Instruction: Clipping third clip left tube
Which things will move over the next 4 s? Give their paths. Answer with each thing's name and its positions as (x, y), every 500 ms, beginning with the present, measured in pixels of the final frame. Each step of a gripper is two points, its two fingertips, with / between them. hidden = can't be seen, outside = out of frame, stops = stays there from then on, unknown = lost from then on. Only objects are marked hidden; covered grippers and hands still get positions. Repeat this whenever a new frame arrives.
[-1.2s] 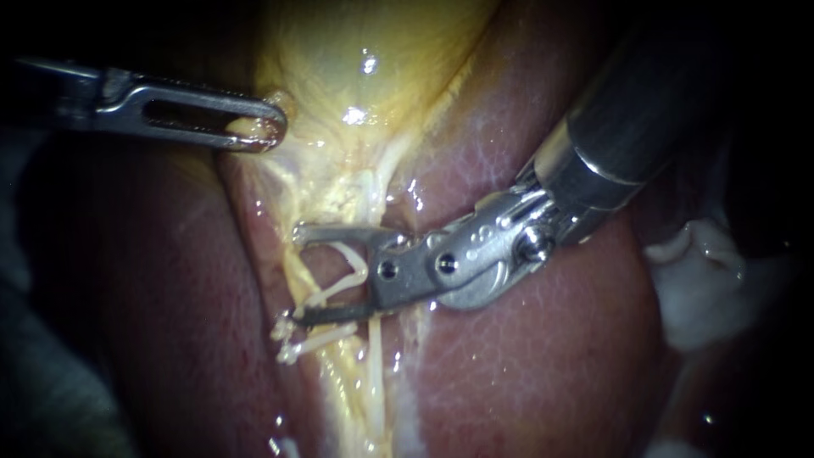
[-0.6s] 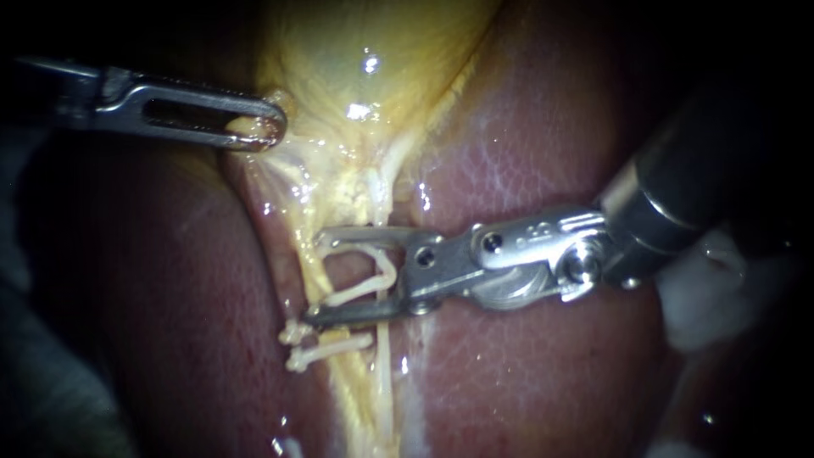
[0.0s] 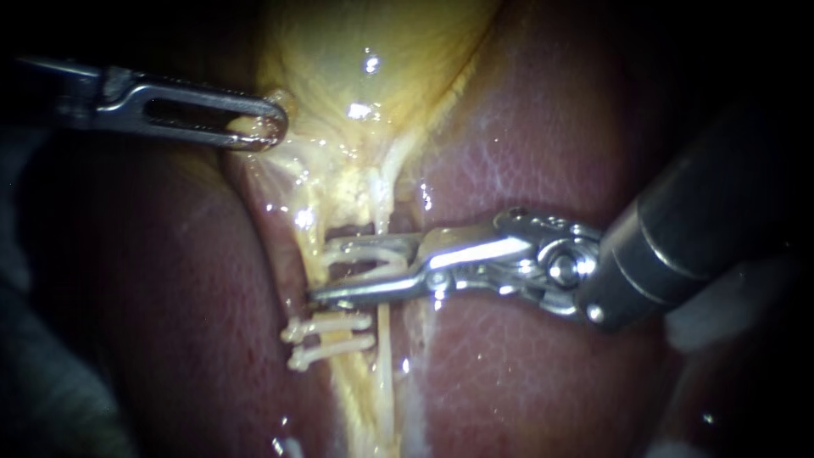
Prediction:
white plastic surgical clip: (360, 268) (379, 262) (382, 267) (368, 277) (332, 288) (315, 284) (316, 277) (317, 269) (318, 265)
right gripper: (326, 246)/(309, 299) (347, 247)/(341, 290) (347, 253)/(347, 296) (329, 264)/(332, 307) (289, 276)/(292, 320) (269, 276)/(274, 315) (272, 270)/(275, 299) (274, 263)/(276, 283) (276, 260)/(276, 274)

